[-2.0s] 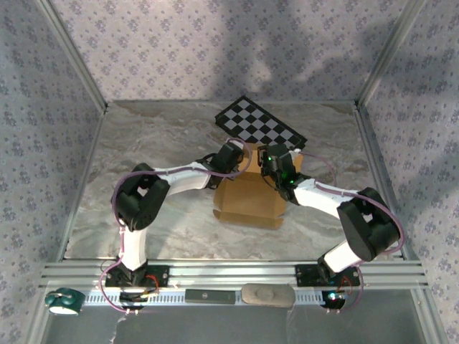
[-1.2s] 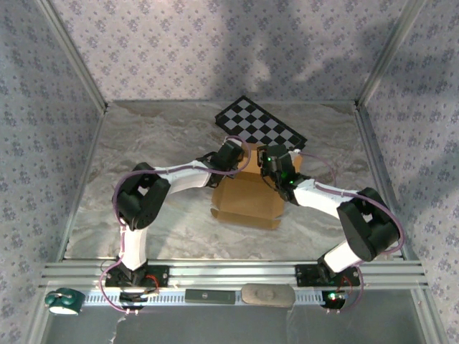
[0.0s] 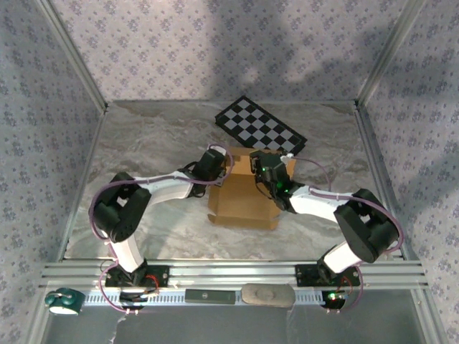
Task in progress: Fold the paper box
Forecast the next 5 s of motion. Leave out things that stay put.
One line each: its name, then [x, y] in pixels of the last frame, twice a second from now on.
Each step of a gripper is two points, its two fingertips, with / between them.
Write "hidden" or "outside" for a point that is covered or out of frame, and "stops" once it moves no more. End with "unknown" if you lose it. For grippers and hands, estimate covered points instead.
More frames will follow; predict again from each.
robot's left gripper: [213, 169]/[221, 171] [217, 170]/[217, 170] [210, 166]/[217, 168] [214, 164]/[214, 164] [208, 166]/[216, 167] [214, 169]/[214, 169] [210, 168]/[217, 170] [208, 171]/[218, 173] [211, 172]/[218, 174] [216, 173]/[216, 173] [212, 173]/[212, 173]

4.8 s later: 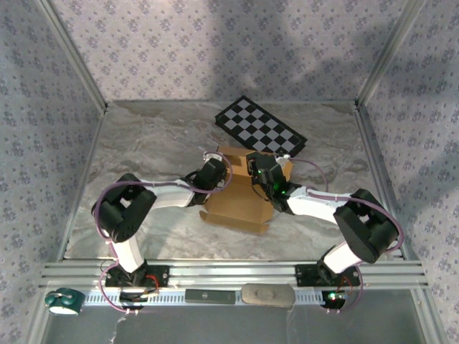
brown cardboard box: [242, 188] [236, 186] [232, 185] stops
robot's left gripper: [215, 173]/[215, 173] [207, 174]/[207, 174] [200, 177]/[200, 177] stops
robot's right gripper: [249, 155]/[249, 156] [258, 140]/[265, 155] [272, 161]/[275, 166] [262, 150]/[262, 151] [254, 144]/[260, 151] [250, 145]/[256, 151] [248, 148]/[251, 151] [254, 152]/[262, 160] [260, 179]/[268, 186] [251, 164]/[258, 169] [252, 170]/[262, 177]

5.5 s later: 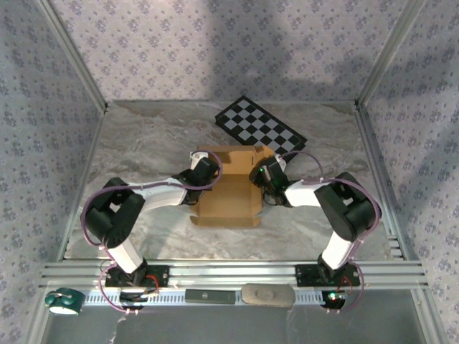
robot's right gripper: [254, 173]/[261, 178] [246, 170]/[252, 174] [241, 170]/[247, 174] [263, 167]/[275, 168] [291, 162]/[302, 166] [270, 151]/[278, 156] [264, 156]/[269, 161] [261, 160]/[265, 165] [256, 161]/[261, 166] [249, 161]/[258, 162] [249, 166]/[259, 165]

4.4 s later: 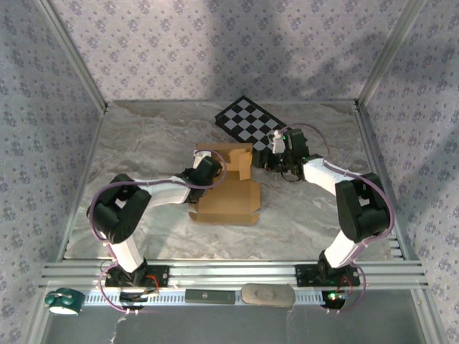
robot's right gripper: [251, 161]/[259, 163] [249, 165]/[259, 164] [251, 168]/[262, 166] [243, 176]/[254, 169] [251, 178]/[264, 169] [269, 171]/[280, 163] [256, 166]/[264, 158] [252, 174]/[261, 165] [249, 172]/[259, 163] stops

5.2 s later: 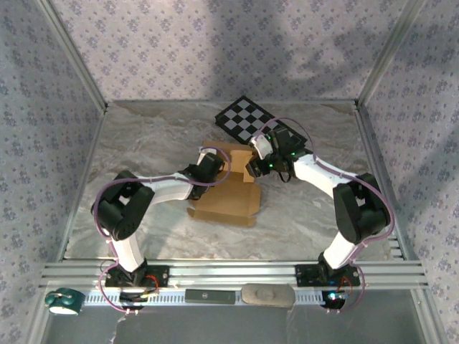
robot's right gripper: [248, 168]/[258, 161] [249, 165]/[257, 160] [251, 159]/[256, 157] [252, 155]/[253, 154] [250, 154]/[251, 154] [249, 153]/[250, 153] [247, 155]/[251, 154] [248, 154]/[250, 153] [249, 158]/[250, 157] [249, 158]/[251, 158] [246, 165]/[259, 160]

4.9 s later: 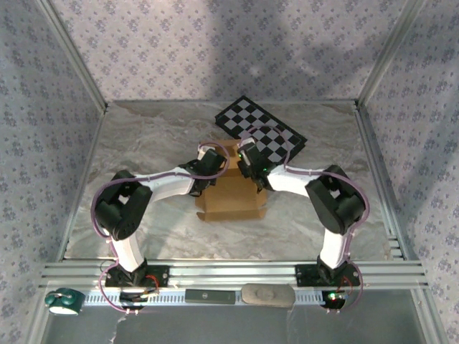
brown cardboard box: [229, 180] [230, 181] [230, 181] [231, 181] [231, 181] [232, 181] [231, 181] [231, 182] [231, 181] [229, 172] [227, 162]
robot's left gripper: [203, 171]/[203, 171] [204, 171]/[204, 171] [204, 171]/[204, 171] [204, 170]/[204, 170] [205, 170]/[205, 170] [205, 170]/[205, 170] [205, 170]/[205, 170] [204, 166]/[204, 166] [207, 165]/[207, 165] [181, 145]/[204, 149] [163, 144]/[183, 142]
robot's right gripper: [244, 163]/[257, 158] [252, 170]/[267, 165] [262, 170]/[275, 168] [254, 164]/[267, 162] [257, 150]/[258, 149] [257, 163]/[258, 163] [249, 168]/[263, 163] [243, 152]/[254, 141] [242, 153]/[249, 144] [249, 147]/[250, 147] [263, 169]/[263, 170]

